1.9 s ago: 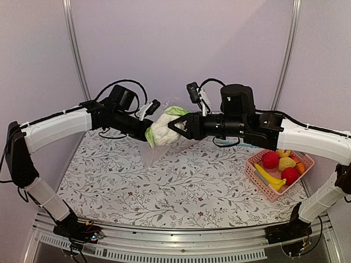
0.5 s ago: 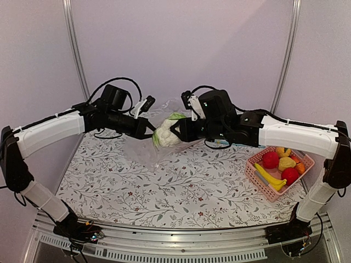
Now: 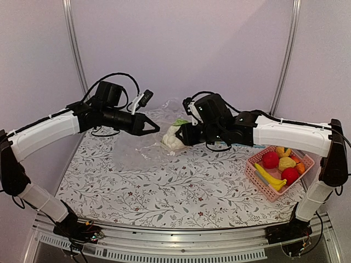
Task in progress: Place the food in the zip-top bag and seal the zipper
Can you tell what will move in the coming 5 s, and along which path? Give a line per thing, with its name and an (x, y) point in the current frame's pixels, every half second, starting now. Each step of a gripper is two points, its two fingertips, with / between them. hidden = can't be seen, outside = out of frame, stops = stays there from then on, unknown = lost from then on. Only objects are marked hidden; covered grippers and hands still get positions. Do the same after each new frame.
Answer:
clear zip-top bag: (147, 144) (138, 147) (152, 144) (154, 143) (154, 145) (155, 146) (154, 144) stops
white cauliflower with green leaves: (177, 136) (167, 142) (167, 142) (166, 142) (161, 150) (154, 157) (149, 155) stops
robot's left gripper: (159, 129)/(159, 129) (160, 130)/(160, 130) (160, 130)/(160, 130) (161, 130)/(161, 130) (161, 129)/(161, 129) (157, 128)/(157, 128) (155, 129)/(155, 129) (150, 127)/(150, 127) stops
robot's right gripper: (178, 134)/(186, 133) (168, 142)/(174, 139) (166, 142)/(173, 139) (167, 139)/(178, 136) (164, 140)/(181, 135) (167, 130)/(185, 125) (195, 123)/(216, 119) (260, 139)/(280, 141) (272, 156)/(289, 160) (264, 157)/(279, 159) (261, 160)/(277, 161)

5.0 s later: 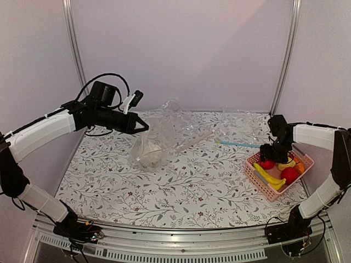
red apple: (268, 161) (268, 160) (272, 156) (260, 136) (194, 129) (170, 129) (159, 130) (169, 135) (162, 137) (161, 142) (158, 158)
robot's right gripper: (261, 160)/(277, 161) (263, 159)/(276, 160) (267, 154)/(281, 156) (255, 135)/(268, 137) (189, 131)/(202, 128) (160, 135)/(173, 130) (156, 137)/(170, 131) (165, 139)/(179, 132) (155, 140)/(170, 133) (159, 144)/(173, 138) (155, 145)/(174, 138)

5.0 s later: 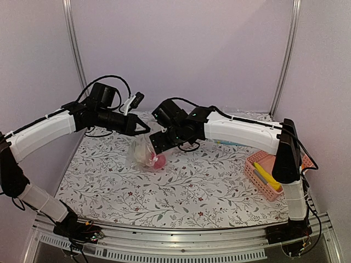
yellow pear: hidden (286, 164) (286, 164) (286, 164) (286, 164) (286, 164) (285, 164) (285, 164) (284, 163) (284, 160) (285, 148)
robot's right gripper: (155, 145)/(174, 138) (154, 146)/(172, 139) (159, 134)/(179, 126) (205, 124)/(229, 118) (258, 136)/(281, 139) (280, 154)/(300, 161) (277, 157)/(296, 164) (277, 159)/(295, 166) (277, 160)/(292, 165) (279, 158)/(293, 162) (280, 145)/(294, 151)

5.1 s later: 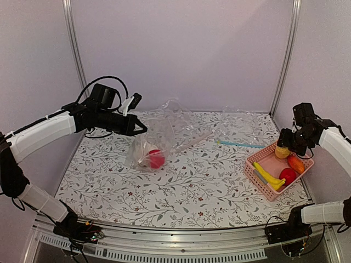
yellow pear: (285, 146) (259, 128) (215, 131) (180, 140) (170, 143) (165, 139) (164, 141) (166, 146) (163, 149) (160, 152) (158, 153)
robot's left gripper: (147, 130)/(147, 130) (147, 130)/(147, 130) (147, 130)/(147, 130) (148, 131)/(148, 131) (152, 133)/(152, 133) (155, 135)/(155, 135) (155, 135)/(155, 135) (155, 135)/(155, 135) (155, 135)/(155, 135) (149, 130)/(149, 130) (148, 129)/(148, 129)
robot's right gripper: (279, 143)/(293, 149) (253, 124)/(266, 128) (208, 127)/(221, 126) (173, 142)/(183, 139) (160, 144)/(170, 144) (158, 138)/(171, 139) (157, 142)/(173, 140) (159, 147)/(177, 143) (158, 147)/(178, 142) (158, 142)/(177, 138) (187, 128)/(207, 123)

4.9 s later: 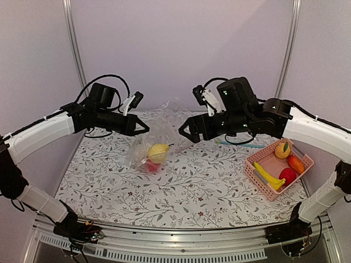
orange fruit with green leaf: (282, 151) (282, 151) (282, 151) (282, 151) (282, 151) (282, 151) (284, 150) (287, 143) (262, 126) (205, 122) (168, 130)
robot's right gripper: (180, 131)/(200, 125) (230, 131)/(253, 130) (266, 144)/(287, 148) (276, 149)/(293, 156) (276, 148)/(292, 155) (277, 149)/(290, 154) (278, 149)/(290, 153) (286, 138)/(298, 144) (260, 126)/(274, 128) (200, 126)/(214, 120) (163, 135)/(176, 129)

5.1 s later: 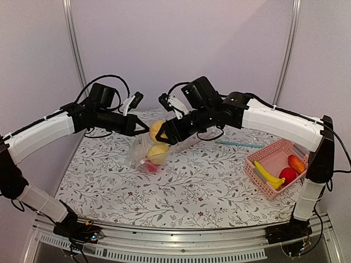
clear zip-top bag: (151, 146) (151, 146) (151, 146) (150, 146) (151, 146) (151, 146) (151, 146) (152, 134) (163, 140) (171, 148) (173, 147)
white cauliflower with green leaves: (144, 153) (144, 153) (144, 153) (143, 153) (144, 153) (144, 153) (144, 153) (147, 147) (180, 157) (187, 166) (187, 167)
red apple: (152, 163) (152, 163) (152, 163) (150, 163) (148, 164) (148, 164) (148, 164) (149, 156) (167, 164) (170, 169) (169, 166)
yellow pear: (158, 153) (157, 153) (157, 153) (156, 154) (154, 156) (154, 156) (154, 156) (155, 146) (164, 146) (166, 150) (167, 147)
orange fruit with green leaf: (161, 132) (160, 132) (159, 132) (157, 135) (157, 136) (157, 136) (157, 136) (154, 127) (171, 145) (177, 152) (178, 151)
robot's left gripper: (148, 130)/(148, 130) (148, 129)/(148, 129) (148, 130)/(148, 130) (148, 129)/(148, 129) (148, 129)/(148, 129) (148, 129)/(148, 129) (148, 129)/(148, 129) (144, 121)/(144, 121) (144, 115)/(148, 116) (124, 126)/(136, 132) (133, 150)/(140, 154)
robot's right gripper: (157, 139)/(169, 132) (156, 138)/(170, 132) (152, 137)/(167, 132) (149, 139)/(167, 133) (156, 127)/(176, 121) (168, 135)/(183, 131) (172, 141)/(179, 139) (168, 134)/(168, 134) (166, 119)/(166, 119) (173, 123)/(173, 123) (178, 120)/(178, 120)

